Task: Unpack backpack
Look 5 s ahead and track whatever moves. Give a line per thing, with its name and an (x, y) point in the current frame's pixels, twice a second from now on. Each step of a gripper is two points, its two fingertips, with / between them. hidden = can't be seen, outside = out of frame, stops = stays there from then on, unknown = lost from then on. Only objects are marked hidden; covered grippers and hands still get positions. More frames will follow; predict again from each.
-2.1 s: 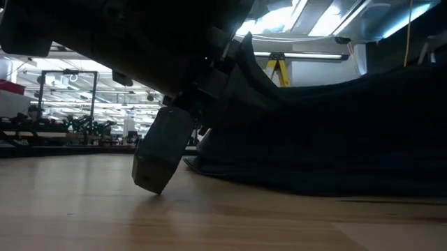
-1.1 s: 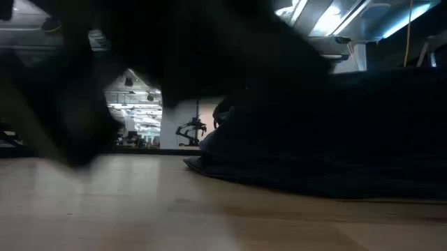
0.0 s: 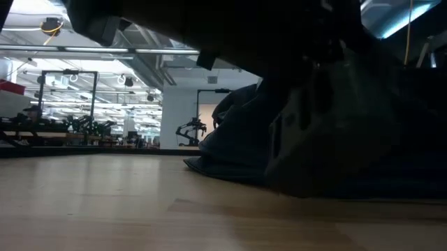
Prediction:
black backpack: (339, 135) (338, 132) (337, 128) (334, 124) (318, 119) (309, 132) (299, 125) (291, 124) (286, 122) stops
left gripper: (416, 94)/(395, 87) (407, 87)/(391, 80) (398, 79)/(387, 74) (376, 69)/(371, 64) (302, 50)/(304, 43) (203, 87)/(212, 79) (153, 79)/(161, 73) (125, 88)/(132, 82) (112, 92)/(117, 86) (104, 94)/(117, 83) (100, 96)/(124, 78)

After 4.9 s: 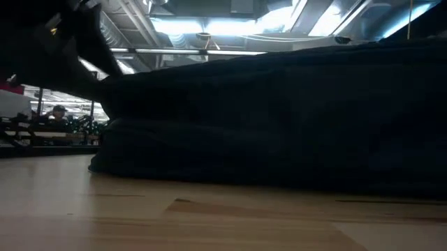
black backpack: (283, 121) (283, 121) (283, 121) (283, 121) (283, 122) (283, 123) (283, 120) (282, 117) (282, 113) (280, 109) (277, 107)
left gripper: (100, 96)/(124, 78) outside outside (437, 66)/(409, 59) (430, 79)/(404, 71) (418, 87)/(404, 79) (412, 80)/(404, 74) (410, 69)/(403, 63) (407, 57)/(400, 52) (401, 44)/(394, 39) (364, 42)/(357, 37)

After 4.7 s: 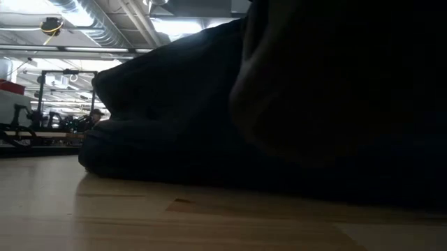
black backpack: (279, 108) (275, 106) (270, 105) (251, 112) (227, 122) (203, 131) (198, 131) stops
left gripper: (398, 38)/(391, 33) (341, 45)/(334, 40) (284, 51)/(277, 46) (232, 71)/(229, 65) (181, 94)/(182, 86) (130, 117)/(136, 107) (125, 111)/(151, 98) (162, 56)/(195, 54) (197, 61)/(218, 60) (230, 84)/(236, 80) (262, 107)/(253, 101)
right gripper: outside outside outside outside outside (291, 102)/(287, 97) (286, 100)/(282, 95) (288, 100)/(285, 94) (312, 96)/(305, 93) (340, 92)/(330, 91) (368, 88)/(354, 90)

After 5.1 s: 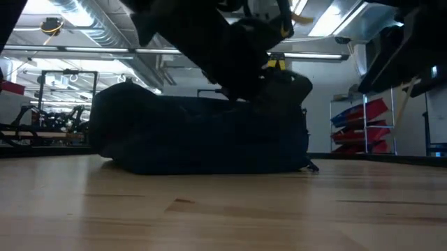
black backpack: (199, 132) (190, 125) (169, 115) (153, 119) (152, 126) (152, 126) (154, 124) (155, 124) (157, 125) (157, 124) (154, 123)
left gripper: (269, 112)/(257, 105) (262, 89)/(253, 83) (253, 54)/(251, 48) (234, 54)/(239, 47) (225, 70)/(231, 63) (228, 70)/(234, 63) (242, 64)/(247, 57) (244, 66)/(250, 59) (245, 69)/(251, 62) (246, 67)/(252, 60) (242, 62)/(248, 55)
right gripper: (374, 87)/(359, 89) (348, 62)/(340, 60) (322, 55)/(318, 50) (281, 66)/(274, 57) (264, 64)/(256, 45) (270, 72)/(261, 55) (263, 73)/(257, 63) (268, 74)/(265, 69) (280, 79)/(278, 75) (297, 81)/(294, 77) (302, 78)/(299, 74)

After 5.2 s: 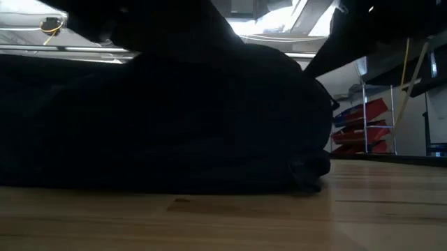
black backpack: (153, 122) (151, 117) (150, 115) (146, 115) stops
left gripper: (241, 59)/(247, 52) (220, 42)/(225, 35) (212, 37)/(217, 30) (216, 39)/(221, 32) (218, 35)/(225, 28) outside outside outside outside (105, 15)/(91, 19) (105, 41)/(89, 39)
right gripper: (305, 77)/(302, 73) (304, 80)/(300, 76) (287, 83)/(283, 79) (263, 80)/(260, 76) (253, 76)/(250, 72) (266, 66)/(262, 61) (296, 49)/(292, 43) (326, 50)/(320, 45) (347, 65)/(339, 60) (368, 81)/(358, 75) (372, 84)/(362, 78)

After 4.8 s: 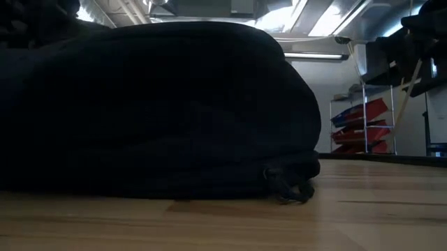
left gripper: (112, 31)/(94, 31) (94, 56)/(80, 52) (87, 66)/(73, 63) (83, 69)/(68, 66) (81, 66)/(64, 63) (84, 63)/(66, 63) stops
right gripper: (372, 84)/(362, 78) (372, 84)/(362, 77) (372, 84)/(362, 78) (373, 84)/(362, 78) (370, 79)/(362, 78) (358, 58)/(362, 79) stops

